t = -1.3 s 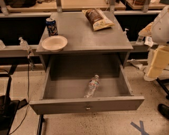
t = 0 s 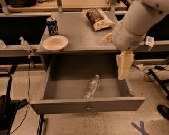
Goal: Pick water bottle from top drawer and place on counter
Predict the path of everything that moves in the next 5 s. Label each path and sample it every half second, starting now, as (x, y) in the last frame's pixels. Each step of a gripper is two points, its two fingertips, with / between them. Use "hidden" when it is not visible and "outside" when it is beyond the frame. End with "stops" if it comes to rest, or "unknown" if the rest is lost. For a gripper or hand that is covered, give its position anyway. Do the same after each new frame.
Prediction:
clear plastic water bottle: (92, 87) (92, 87) (92, 87) (92, 87) (92, 87) (92, 87) (92, 87) (92, 87) (90, 83) (95, 69) (98, 52)
robot gripper with yellow fingers: (101, 41)/(121, 79) (89, 48)/(114, 82) (84, 51)/(111, 84) (88, 59)/(114, 85) (89, 69)/(115, 87) (86, 74)/(111, 89) (87, 80)/(106, 90) (89, 82)/(101, 90) (88, 76)/(99, 82) (94, 62)/(104, 70) (100, 47)/(108, 56)

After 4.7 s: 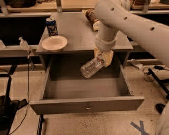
clear plastic water bottle: (97, 64) (99, 47) (100, 36) (99, 30) (99, 31) (98, 34) (98, 34) (97, 34) (97, 35) (96, 37) (96, 37)
robot gripper with yellow fingers: (96, 58)/(106, 66) (102, 41)/(109, 51) (103, 33)/(108, 43) (103, 28)/(106, 38) (102, 30)/(104, 39) (101, 32)/(103, 42) (101, 32)/(103, 42) (100, 31)/(102, 43) (100, 27)/(102, 46) (102, 26)/(103, 47) (108, 22)/(106, 45)

